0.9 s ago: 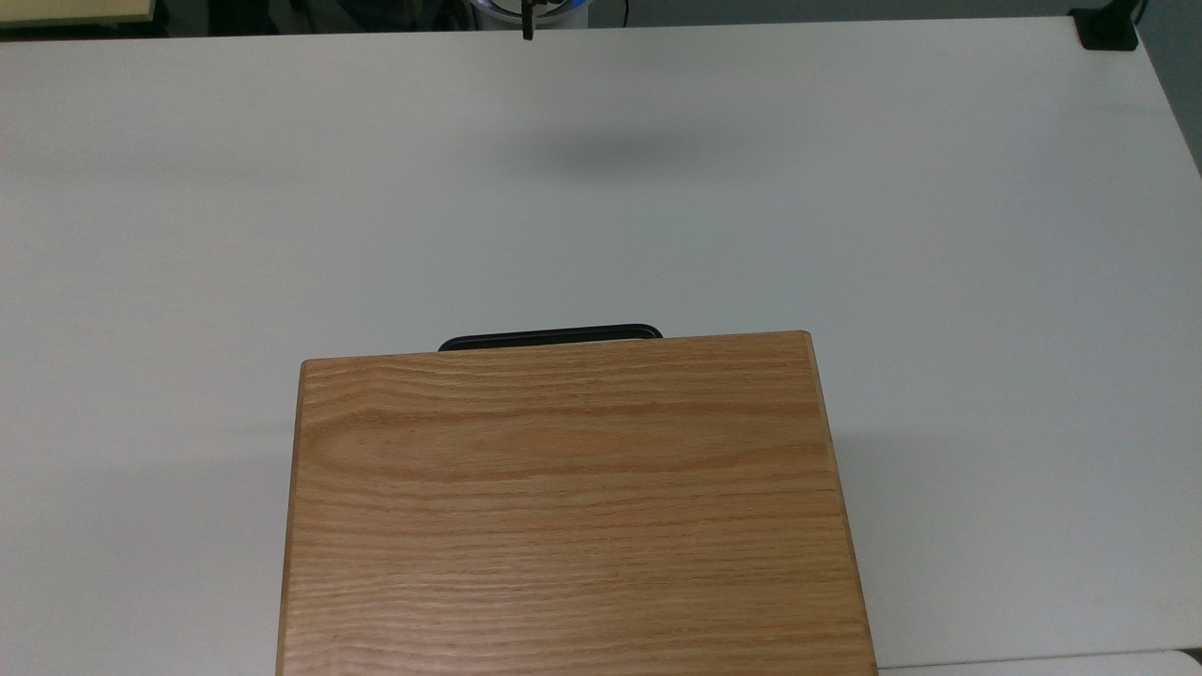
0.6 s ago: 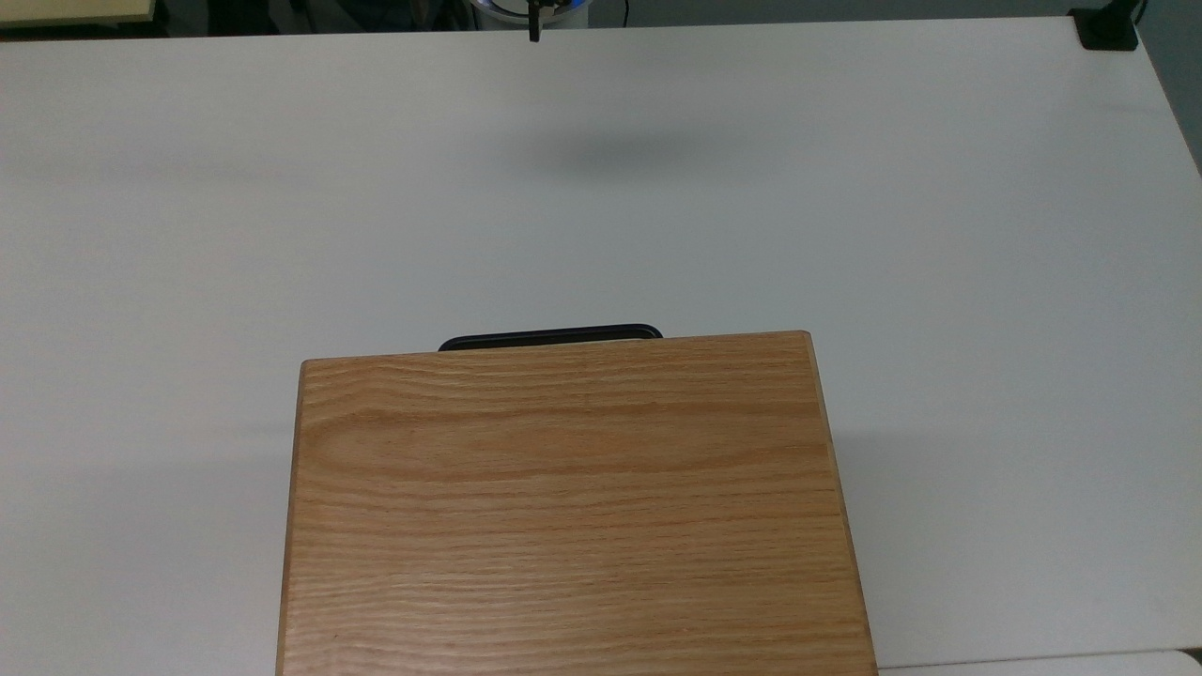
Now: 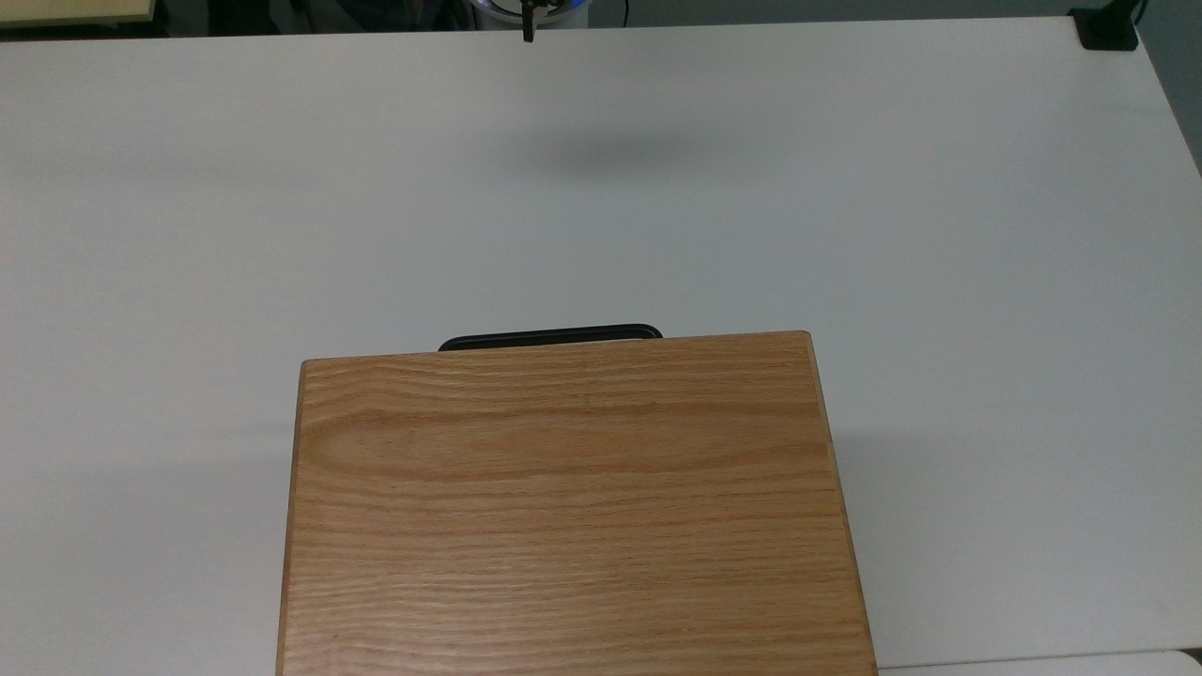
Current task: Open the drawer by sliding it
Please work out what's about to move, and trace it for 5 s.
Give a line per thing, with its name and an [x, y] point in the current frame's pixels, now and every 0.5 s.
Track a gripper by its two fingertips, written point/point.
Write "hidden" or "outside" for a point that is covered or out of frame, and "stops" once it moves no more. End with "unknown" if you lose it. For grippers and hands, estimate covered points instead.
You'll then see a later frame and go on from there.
wooden drawer with black handle: [565, 515] [565, 515] [565, 515] [565, 515] [565, 515] [565, 506] [561, 470] [556, 400] [550, 308] [547, 266] [544, 241]
gripper: [424, 27]/[528, 42] [441, 39]/[535, 50] [459, 115]/[560, 129] [485, 217]/[524, 265] [521, 310]/[525, 353] [543, 351]/[544, 367] [541, 347]/[541, 356] [537, 248]/[539, 255] [527, 145]/[532, 152] [524, 123]/[530, 130] [518, 94]/[527, 101]

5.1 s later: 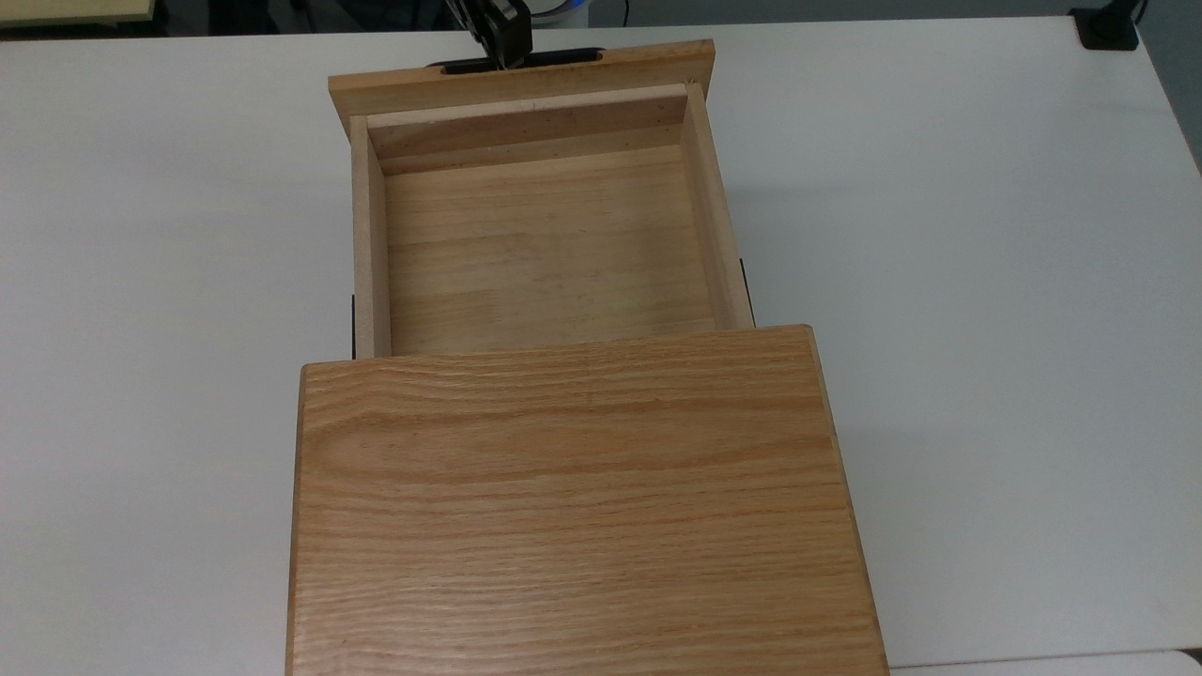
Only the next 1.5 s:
wooden drawer with black handle: [543, 235] [547, 274] [554, 327] [554, 327]
gripper: [514, 85]/[523, 93] [541, 98]/[580, 119] [536, 115]/[593, 149] [498, 2]/[588, 19]

